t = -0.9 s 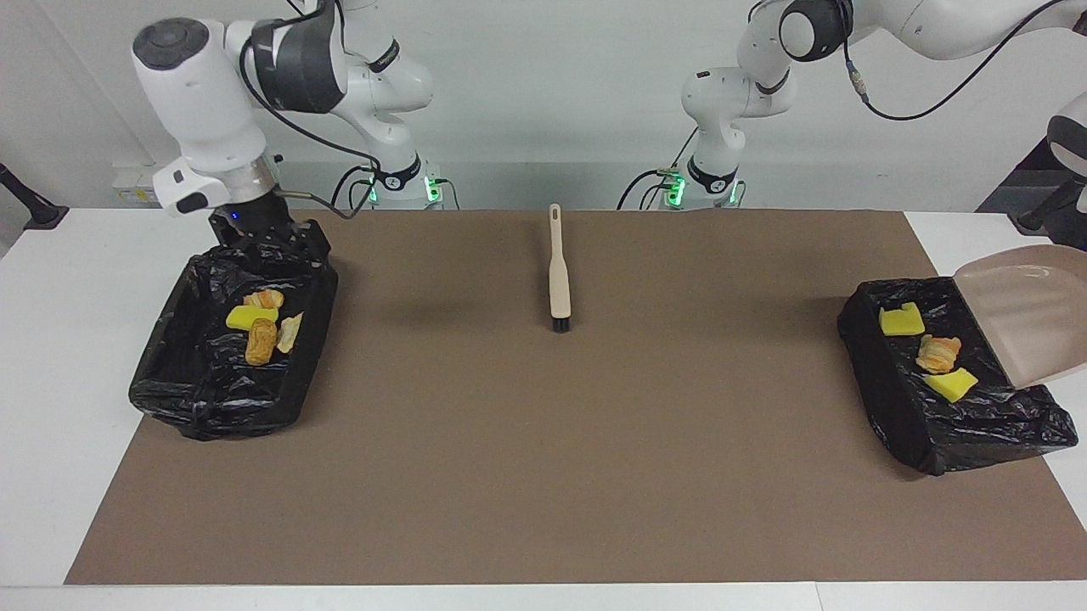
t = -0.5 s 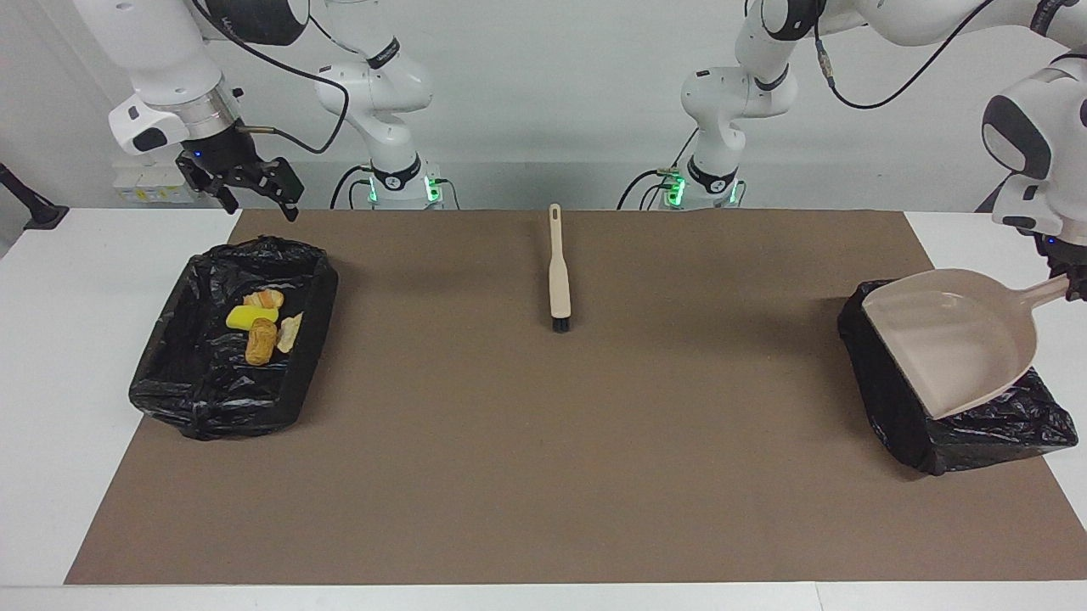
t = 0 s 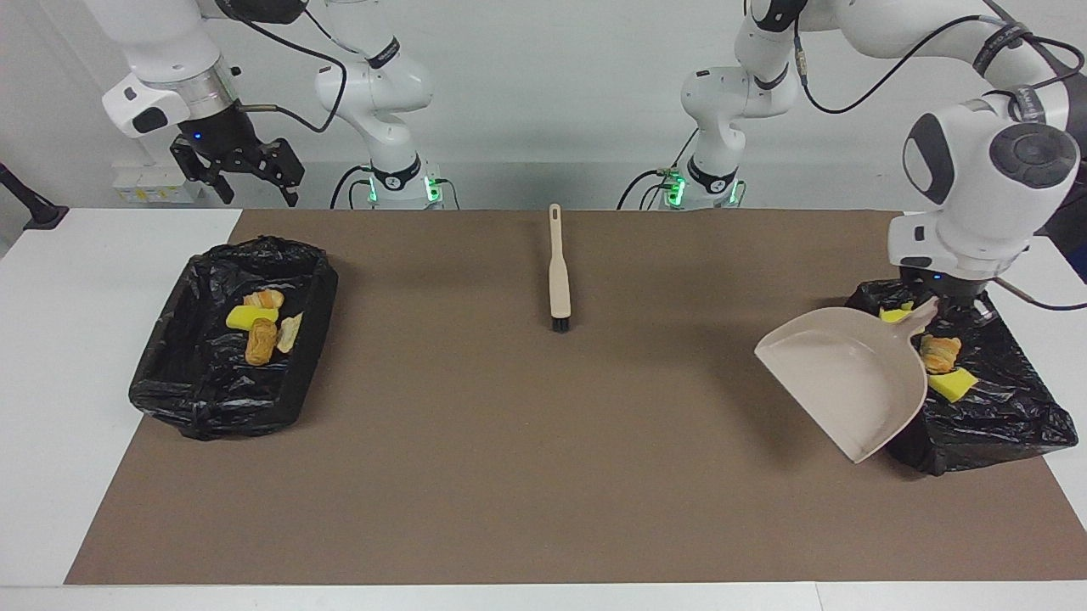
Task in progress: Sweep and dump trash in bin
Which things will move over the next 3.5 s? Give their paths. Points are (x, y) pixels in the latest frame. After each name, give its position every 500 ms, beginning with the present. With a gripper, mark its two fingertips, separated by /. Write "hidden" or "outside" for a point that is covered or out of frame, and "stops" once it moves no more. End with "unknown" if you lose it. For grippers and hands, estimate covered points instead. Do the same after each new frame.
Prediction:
beige dustpan: (848, 377) (735, 405) (666, 418) (595, 420) (570, 421) stops
robot's left gripper: (917, 308)/(933, 321) (749, 325)/(766, 332) (633, 345)/(650, 348) (567, 352)/(582, 352) (553, 345)/(587, 346) (643, 324)/(696, 325) (777, 272)/(837, 277) (820, 223)/(882, 232)

